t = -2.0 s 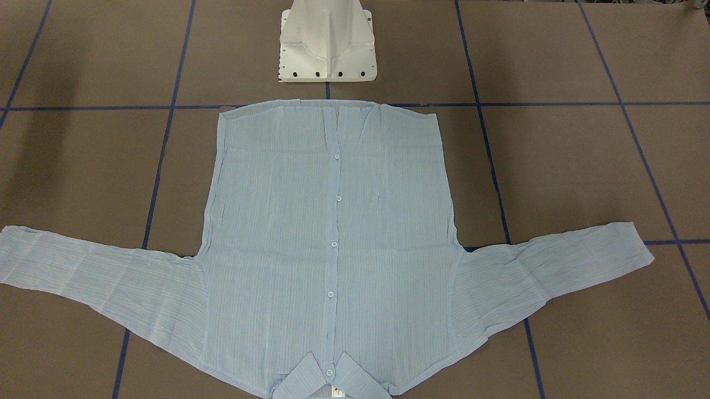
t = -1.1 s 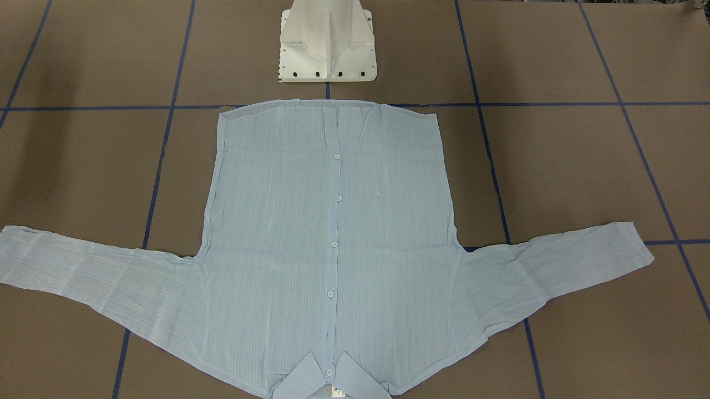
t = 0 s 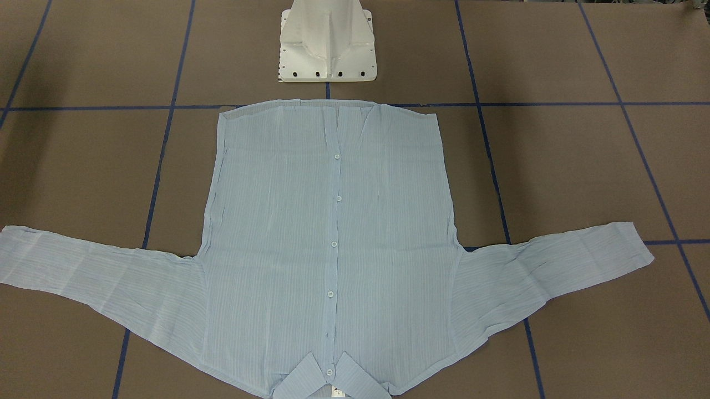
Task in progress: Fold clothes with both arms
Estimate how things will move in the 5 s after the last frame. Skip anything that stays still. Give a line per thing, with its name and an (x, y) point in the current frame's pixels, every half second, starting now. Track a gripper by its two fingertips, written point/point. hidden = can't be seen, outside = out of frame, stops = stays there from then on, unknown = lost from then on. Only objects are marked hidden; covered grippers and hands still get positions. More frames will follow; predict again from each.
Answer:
light blue button-up shirt: (325, 254) (325, 254) (325, 254) (325, 254) (325, 254) (325, 254) (326, 254) (332, 254) (339, 253) (347, 251) (354, 249)
robot's right gripper: outside outside outside outside outside outside outside (19, 257)/(19, 257) (164, 257)/(164, 257) (292, 236)/(291, 236) (349, 235)/(349, 235)

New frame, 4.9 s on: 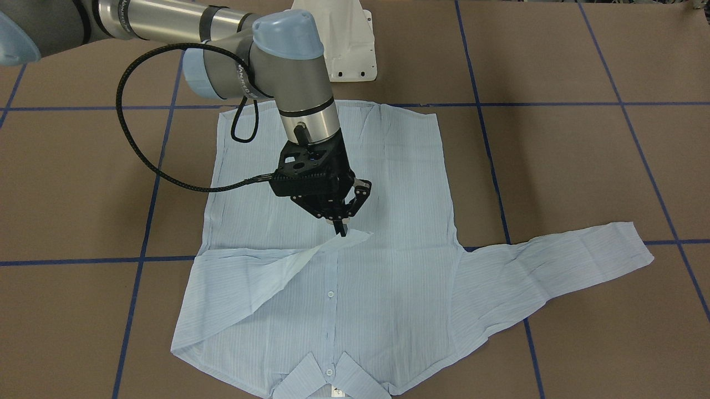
robot's left gripper: outside outside outside outside outside outside/(684, 191) (689, 219)/(656, 211) (651, 226)/(627, 223) (636, 232)/(615, 229) stops
robot's right gripper: (342, 234)/(341, 234) (375, 247)/(374, 247) (413, 255)/(375, 253) (392, 260)/(342, 257) (248, 257)/(196, 265) (72, 219)/(20, 237) outside outside stops

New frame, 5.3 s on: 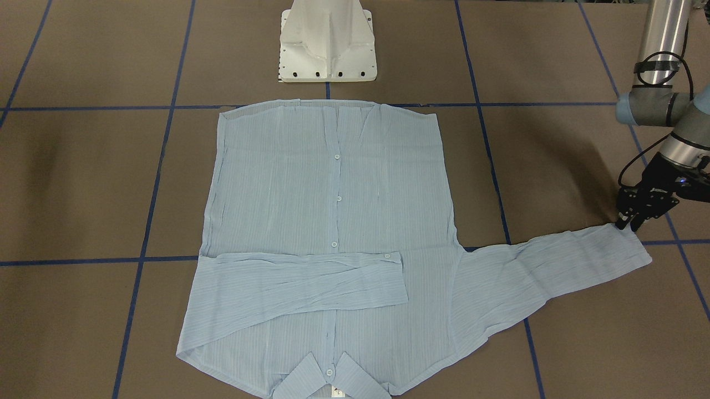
light blue button-up shirt: (354, 249) (353, 249) (348, 249) (341, 249) (335, 249) (330, 249) stops
robot's left gripper: (633, 230)/(617, 228) (618, 228)/(617, 228) (594, 223)/(593, 222) (528, 247)/(527, 247) (399, 247)/(398, 247) (314, 245)/(313, 245) (266, 234)/(265, 234) (273, 226)/(238, 219) (317, 212)/(275, 200) (407, 176)/(368, 162) (474, 147)/(438, 135)
robot's right gripper: outside outside outside outside outside outside outside outside (48, 187)/(3, 200) (146, 146)/(107, 154) (201, 121)/(165, 124)

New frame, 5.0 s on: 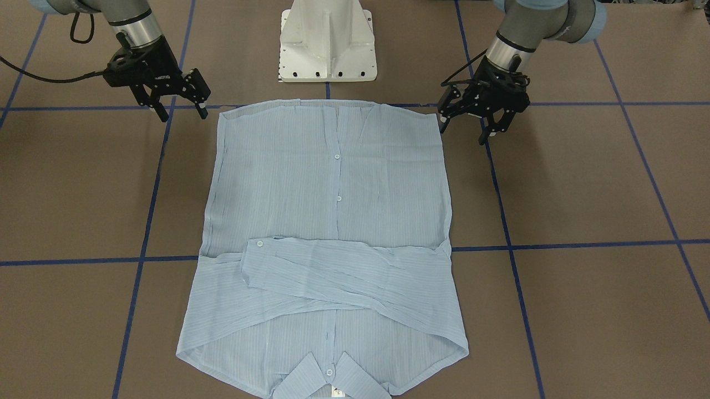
robot's left gripper: (477, 145)/(440, 134) (465, 131)/(433, 126) (447, 126)/(427, 124) (442, 121)/(427, 119) (437, 119)/(426, 118) (430, 117)/(428, 117) (426, 117)/(426, 117) (425, 120)/(425, 120) stops
robot's right gripper: (204, 119)/(168, 122) (213, 113)/(177, 115) (213, 113)/(178, 116) (214, 114)/(178, 116) (215, 113)/(179, 116) (216, 112)/(181, 115) (219, 111)/(184, 112) (221, 115)/(199, 114) (229, 116)/(211, 116) (233, 115)/(220, 115) (230, 116)/(222, 116)

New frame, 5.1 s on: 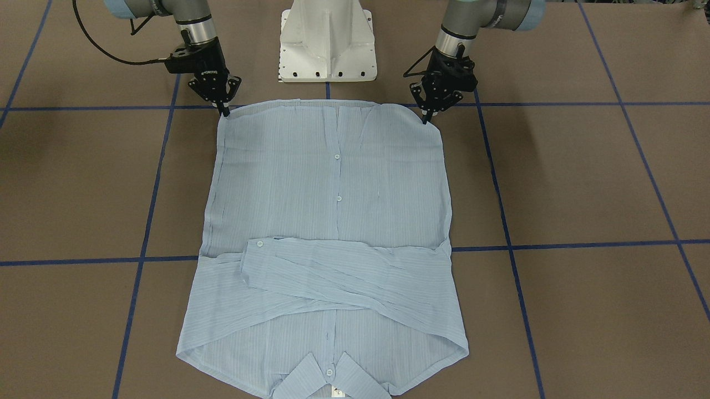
light blue button-up shirt: (326, 248) (326, 214) (326, 179) (326, 145) (327, 166) (327, 192) (327, 208) stops
robot's left gripper: (425, 124)/(425, 124) (424, 122)/(424, 122) (425, 60)/(425, 60) outside (429, 75)/(429, 75) (438, 161)/(438, 161) (449, 219)/(449, 219) (456, 251)/(456, 251) (455, 252)/(450, 252) (465, 217)/(432, 211) (445, 171)/(410, 162)
robot's right gripper: (229, 117)/(223, 117) (223, 116)/(223, 116) (220, 63)/(220, 63) (214, 1)/(214, 1) (218, 46)/(218, 46) (227, 113)/(227, 113) (212, 178)/(212, 178) (205, 218)/(205, 218) (202, 224)/(201, 224) (217, 216)/(185, 213) (224, 209)/(181, 205)

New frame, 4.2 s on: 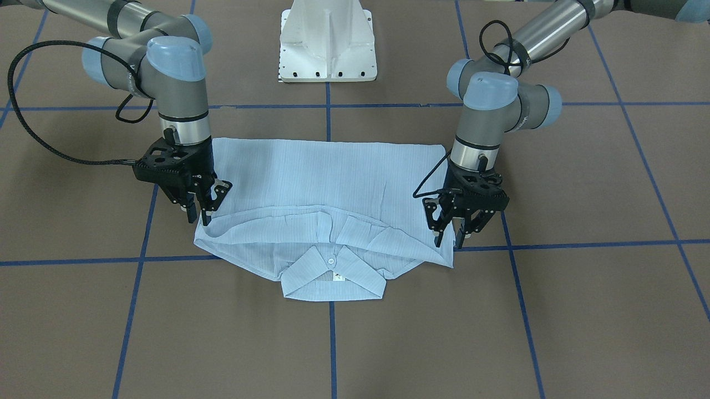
light blue button-up shirt: (327, 208) (327, 208) (327, 208) (327, 208) (331, 207) (336, 206) (344, 207) (381, 227) (393, 254) (402, 274) (405, 276)
robot's left gripper: (455, 246)/(440, 244) (462, 192)/(424, 183) (443, 165)/(409, 158) (454, 163)/(420, 158) (445, 158)/(416, 153) (425, 151)/(423, 151) (451, 158)/(450, 158) (500, 236)/(499, 235) (505, 339)/(504, 339) (517, 348)/(499, 346) (538, 324)/(494, 314)
robot's right gripper: (208, 223)/(194, 221) (223, 212)/(181, 208) (225, 209)/(181, 205) (225, 208)/(182, 204) (225, 209)/(182, 205) (225, 209)/(182, 205) (227, 208)/(184, 204) (233, 205)/(190, 202) (240, 199)/(197, 197) (262, 197)/(220, 194) (313, 231)/(274, 221)

